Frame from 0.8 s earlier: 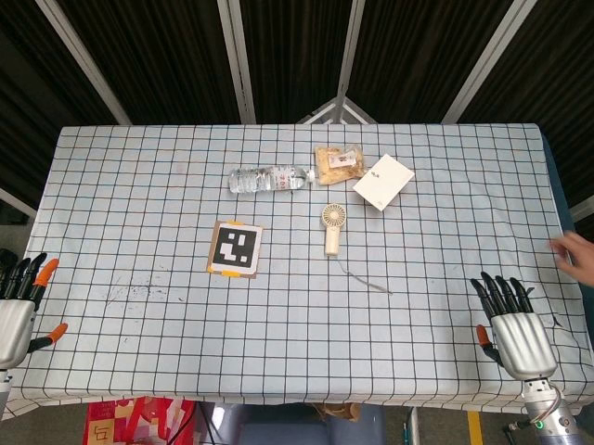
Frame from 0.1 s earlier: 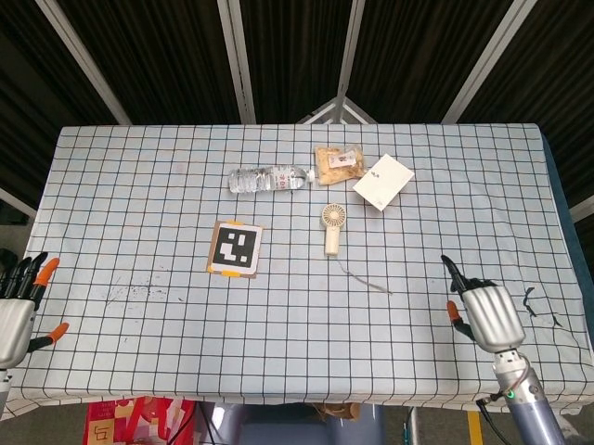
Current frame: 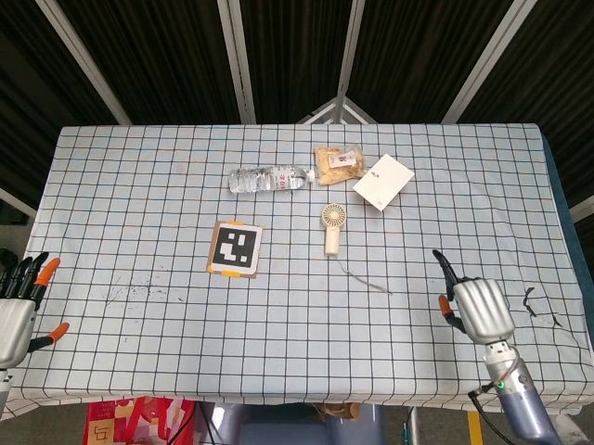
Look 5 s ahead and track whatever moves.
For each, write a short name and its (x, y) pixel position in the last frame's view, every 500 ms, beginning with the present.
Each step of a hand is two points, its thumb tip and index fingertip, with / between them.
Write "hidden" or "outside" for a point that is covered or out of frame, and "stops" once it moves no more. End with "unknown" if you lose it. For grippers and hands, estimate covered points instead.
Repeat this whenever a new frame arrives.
right robot hand: (442, 297)/(433, 250) (372, 268)/(356, 235) (352, 261)/(340, 231) (350, 259)/(338, 229) (348, 259)/(337, 228) (348, 260)/(336, 227) (343, 260)/(332, 229) (343, 257)/(330, 227) (344, 260)/(333, 227) (346, 263)/(335, 229) (342, 261)/(331, 230)

